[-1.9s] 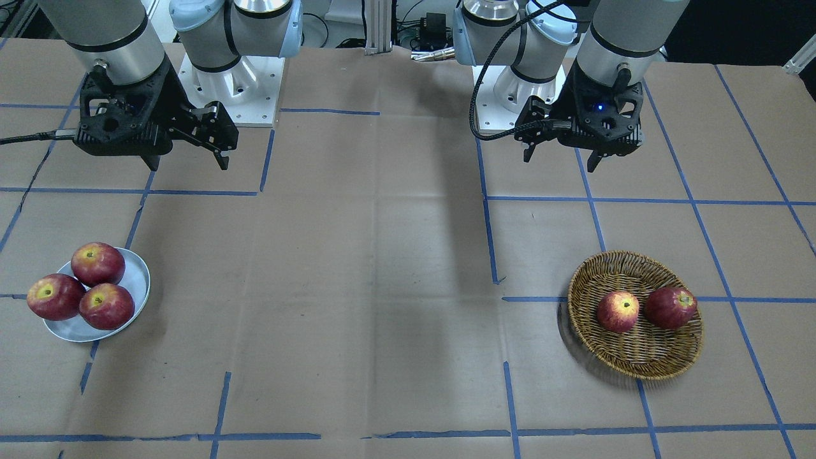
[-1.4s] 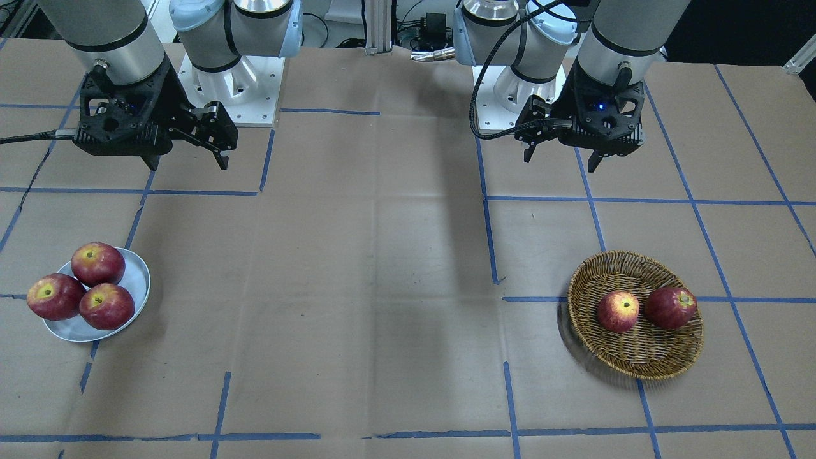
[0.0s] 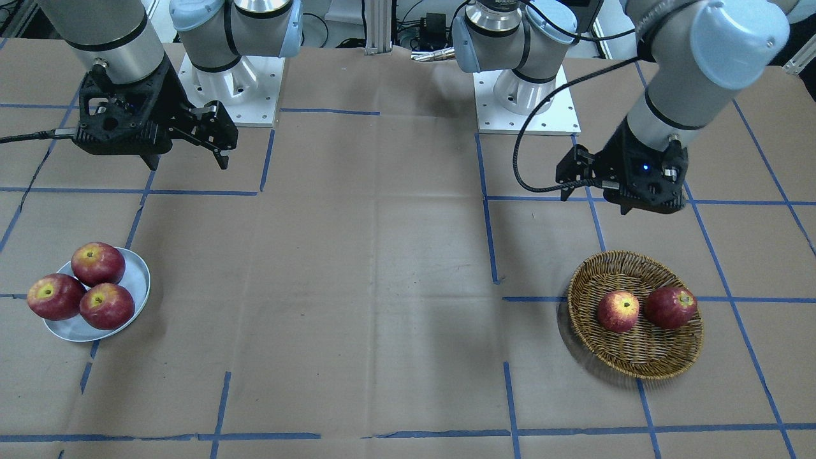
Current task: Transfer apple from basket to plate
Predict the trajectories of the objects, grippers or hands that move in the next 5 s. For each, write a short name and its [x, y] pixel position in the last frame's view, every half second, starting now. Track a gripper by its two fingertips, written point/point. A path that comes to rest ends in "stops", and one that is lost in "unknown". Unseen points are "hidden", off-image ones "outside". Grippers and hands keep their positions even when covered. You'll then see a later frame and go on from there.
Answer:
red-yellow apple: [618, 311] [618, 311] [618, 311] [618, 311] [612, 311] [547, 307] [479, 305] [417, 310] [371, 315] stops
robot's left gripper: [619, 210]/[565, 197] [659, 274]/[611, 254] [653, 304]/[608, 284] [641, 317]/[600, 298] [626, 315]/[601, 303] [600, 310]/[574, 302] [493, 300]/[465, 296] [403, 309]/[376, 305] [384, 310]/[359, 306] [385, 310]/[361, 306] [396, 310]/[352, 302]

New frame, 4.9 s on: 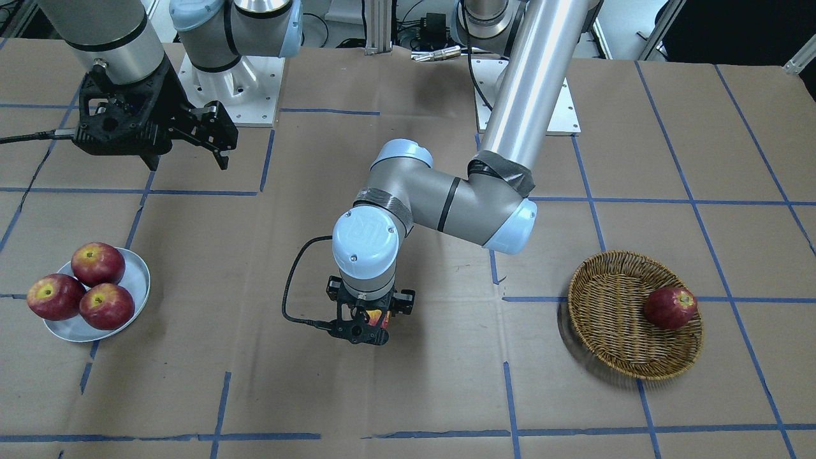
red-yellow apple: [374, 312] [374, 312] [374, 312] [374, 312] [374, 312] [374, 312] [374, 312] [374, 312] [352, 308] [249, 286] [129, 268]
robot's left gripper: [392, 310]/[356, 304] [421, 300]/[369, 291] [519, 235]/[460, 222] [571, 165]/[512, 153] [581, 154]/[522, 144] stops
robot's right gripper: [224, 165]/[161, 166] [224, 165]/[161, 166] [224, 165]/[160, 166] [230, 173]/[165, 172] [324, 225]/[264, 223] [380, 271]/[328, 268] [394, 302]/[346, 300] [395, 310]/[353, 308] [385, 311]/[358, 309] [297, 285]/[266, 283] [149, 265]/[114, 267]

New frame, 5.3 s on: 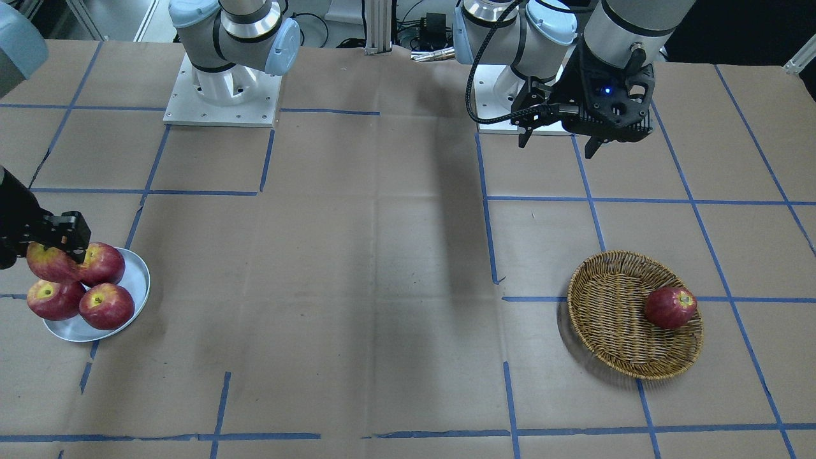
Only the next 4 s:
red-yellow apple: [52, 260] [57, 267] [61, 274] [66, 279] stops
robot's right gripper: [88, 260]/[53, 263] [78, 268]/[47, 272] [85, 276]/[54, 279] [87, 279]/[56, 282] [79, 273]/[21, 278] [70, 258]/[2, 264] [152, 207]/[83, 210] [213, 178]/[147, 181] [212, 174]/[145, 177]

